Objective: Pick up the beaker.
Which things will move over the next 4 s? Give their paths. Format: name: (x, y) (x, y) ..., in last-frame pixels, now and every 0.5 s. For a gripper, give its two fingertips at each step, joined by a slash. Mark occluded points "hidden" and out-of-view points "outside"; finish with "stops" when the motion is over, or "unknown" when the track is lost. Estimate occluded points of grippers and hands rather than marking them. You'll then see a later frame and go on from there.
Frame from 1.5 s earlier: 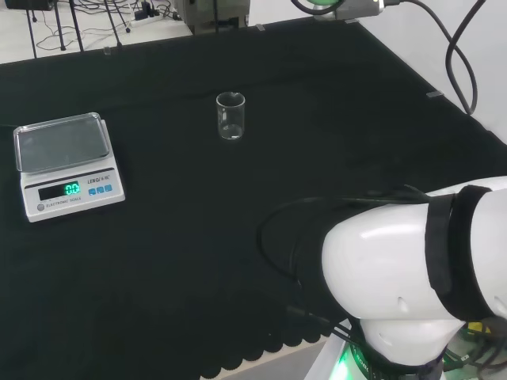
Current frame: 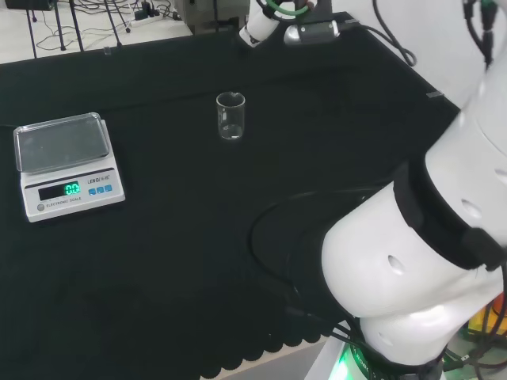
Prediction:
robot gripper: (240, 48)/(242, 27) (233, 66)/(236, 44) (233, 87)/(237, 64) (230, 99)/(234, 76) (225, 109)/(230, 87) (220, 120)/(226, 97) (224, 126)/(228, 104) (227, 131)/(229, 110) (227, 131)/(230, 116)

